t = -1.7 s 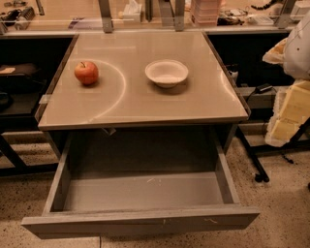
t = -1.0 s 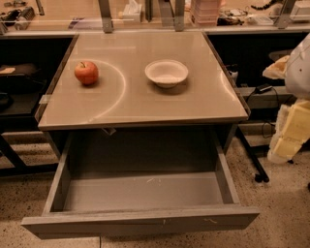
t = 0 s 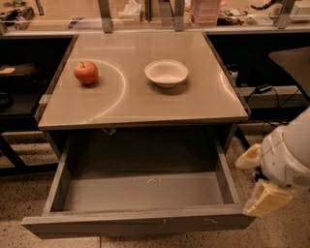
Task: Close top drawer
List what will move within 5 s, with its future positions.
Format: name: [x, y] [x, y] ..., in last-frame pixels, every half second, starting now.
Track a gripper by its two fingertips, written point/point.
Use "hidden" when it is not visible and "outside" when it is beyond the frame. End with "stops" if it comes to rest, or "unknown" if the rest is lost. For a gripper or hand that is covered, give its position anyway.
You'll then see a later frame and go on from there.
gray wooden drawer: [140, 182] [140, 182] [140, 182] [140, 182] [140, 182] [140, 180] [140, 179] [140, 178] [140, 165] [140, 152] [140, 148]
white gripper with yellow fingers: [236, 165]/[246, 213] [236, 190]/[240, 207] [230, 206]/[232, 213] [221, 219]/[222, 224] [211, 231]/[212, 235] [206, 225]/[207, 230] [206, 223]/[207, 229] [206, 220]/[206, 236] [202, 193]/[201, 236] [197, 167]/[196, 225] [194, 157]/[193, 216]

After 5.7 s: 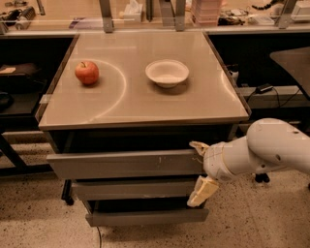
white gripper with yellow fingers: [190, 144]/[189, 204] [190, 146]/[186, 194] [189, 147]/[184, 185] [189, 147]/[187, 202] [189, 147]/[190, 210] [193, 146]/[195, 218] [189, 154]/[191, 211] [186, 172]/[187, 193] [180, 169]/[181, 172] stops

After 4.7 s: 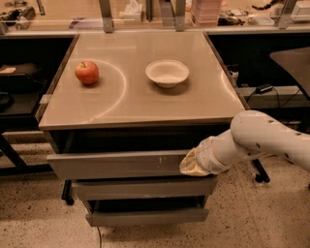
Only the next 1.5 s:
white gripper with yellow fingers: [180, 167]/[181, 171] [179, 163]/[180, 175] [180, 155]/[184, 190] [181, 150]/[189, 201]

